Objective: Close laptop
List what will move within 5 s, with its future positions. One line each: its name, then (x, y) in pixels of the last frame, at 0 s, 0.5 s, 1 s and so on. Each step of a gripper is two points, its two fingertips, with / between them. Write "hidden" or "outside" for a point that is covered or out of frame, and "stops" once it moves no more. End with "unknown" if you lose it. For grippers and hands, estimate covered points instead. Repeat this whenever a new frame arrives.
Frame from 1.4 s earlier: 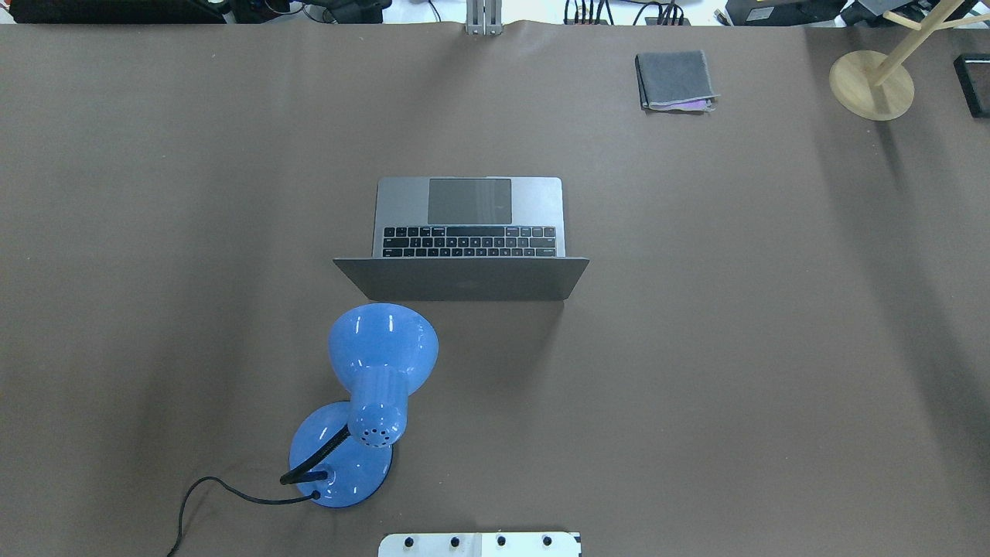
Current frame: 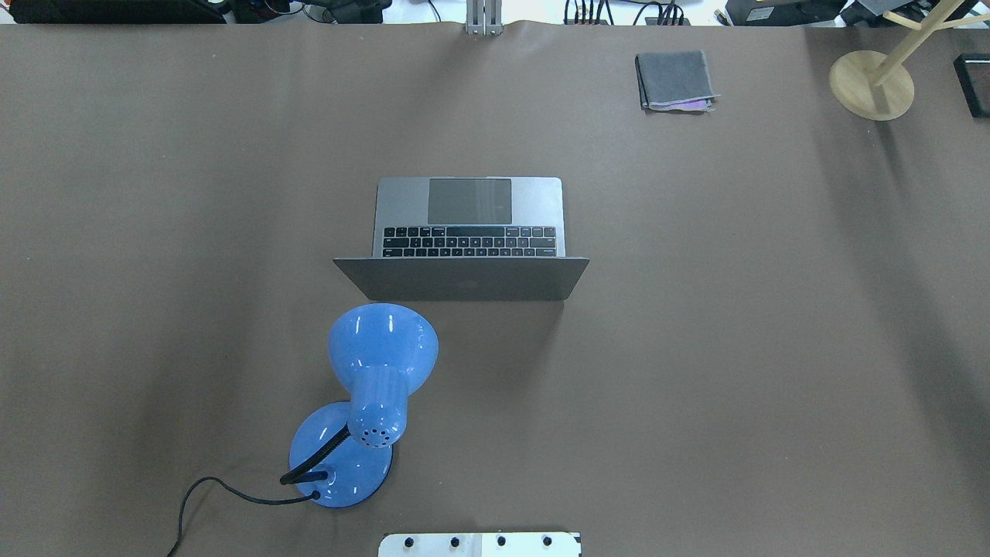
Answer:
robot's left gripper: outside outside outside outside/(58, 126) (131, 190)/(186, 166) (226, 231)/(239, 226) (277, 286)/(277, 286) (309, 321)/(309, 321) (342, 333)/(342, 333) (373, 338)/(373, 338) (398, 323)/(398, 323)
robot's right gripper: outside (985, 171)/outside (914, 158)/(968, 165) (773, 154)/(828, 174) (703, 204)/(761, 229) (667, 277)/(696, 286) (650, 329)/(650, 329) (623, 366)/(623, 366) (593, 358)/(593, 358) (568, 329)/(568, 329) (563, 302)/(563, 302)

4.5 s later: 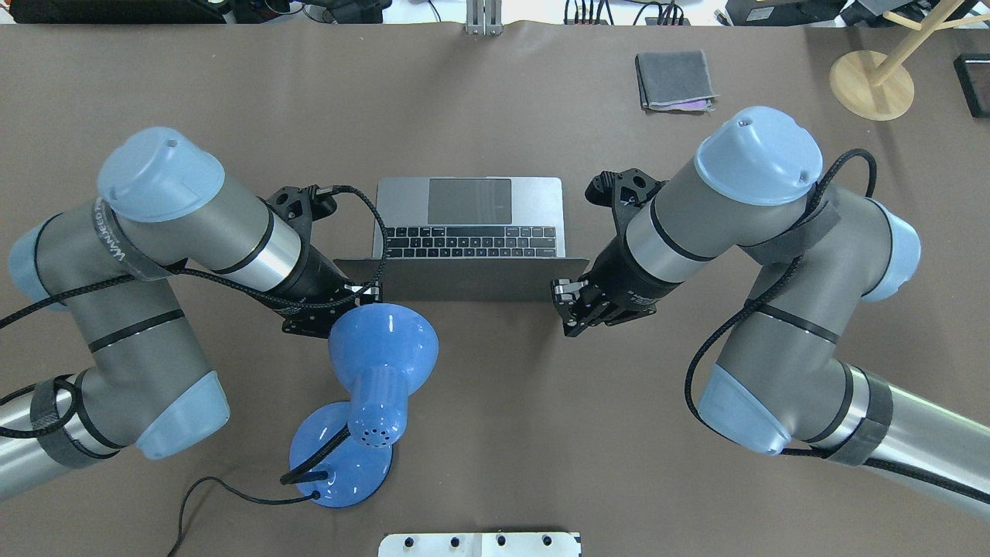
robot's left gripper: (372, 338)/(372, 338) (397, 324)/(397, 324) (411, 271)/(411, 271) (409, 213)/(409, 213) (406, 207)/(406, 207) (414, 192)/(414, 192) (410, 184)/(410, 184) (410, 192)/(410, 192) (414, 174)/(415, 174) (323, 149)/(347, 138) (121, 129)/(176, 111)
robot's right gripper: (569, 330)/(569, 330) (563, 302)/(563, 302) (555, 272)/(555, 272) (544, 222)/(544, 222) (529, 199)/(529, 199) (518, 187)/(518, 187) (524, 185)/(524, 185) (529, 184)/(529, 184) (526, 165)/(528, 166) (570, 134)/(605, 141) (711, 94)/(769, 93)

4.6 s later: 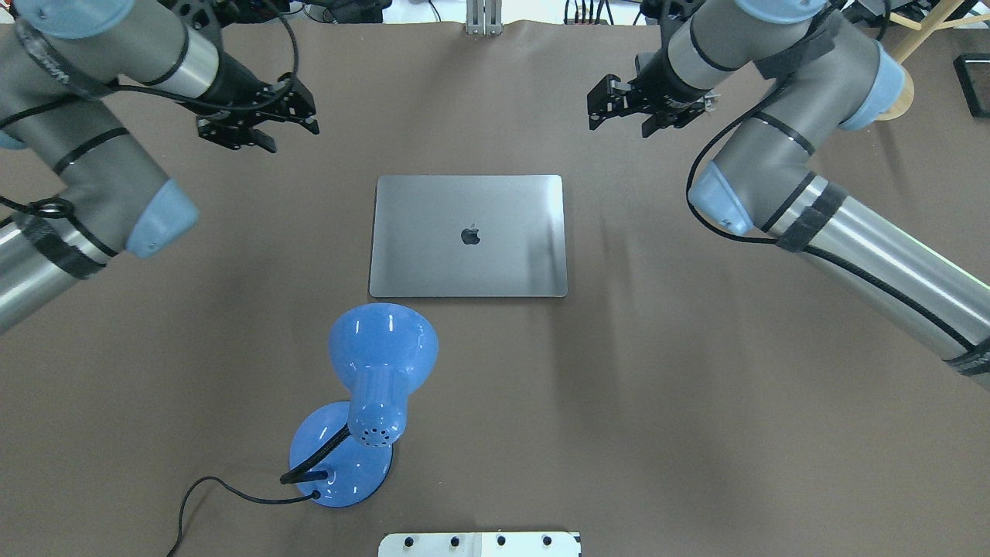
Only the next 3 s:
robot's left gripper: (277, 145)/(312, 130) (59, 136)/(117, 121) outside outside outside outside outside
robot's right gripper: (595, 124)/(641, 130) (760, 94)/(821, 90) (966, 167)/outside outside outside outside outside

